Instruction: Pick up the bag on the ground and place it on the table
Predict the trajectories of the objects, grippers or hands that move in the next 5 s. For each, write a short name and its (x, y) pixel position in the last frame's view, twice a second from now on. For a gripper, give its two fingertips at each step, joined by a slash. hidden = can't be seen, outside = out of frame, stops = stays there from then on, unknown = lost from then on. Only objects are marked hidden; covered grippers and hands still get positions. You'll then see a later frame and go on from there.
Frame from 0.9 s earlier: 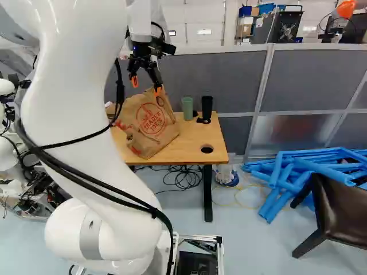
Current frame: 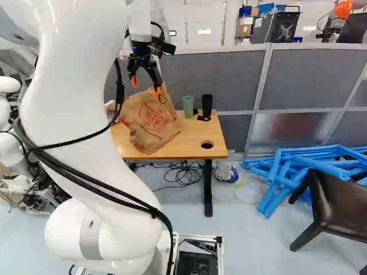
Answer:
black gripper with orange fingertips: (135, 87)/(158, 95) (135, 87)/(158, 95) (135, 87)/(158, 95) (136, 88)/(159, 96) (139, 91)/(162, 98) (142, 93)/(166, 101) (147, 98)/(171, 107) (153, 104)/(177, 112) (157, 110)/(182, 118) (160, 116)/(185, 123) (161, 121)/(186, 127)

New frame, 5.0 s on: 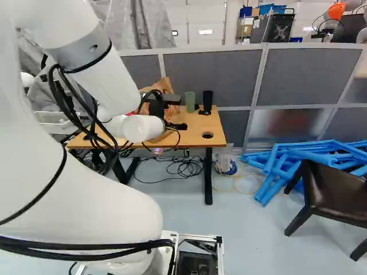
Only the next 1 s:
black gripper with orange fingertips: (161, 121)/(186, 127) (161, 126)/(186, 130) (160, 129)/(186, 133)

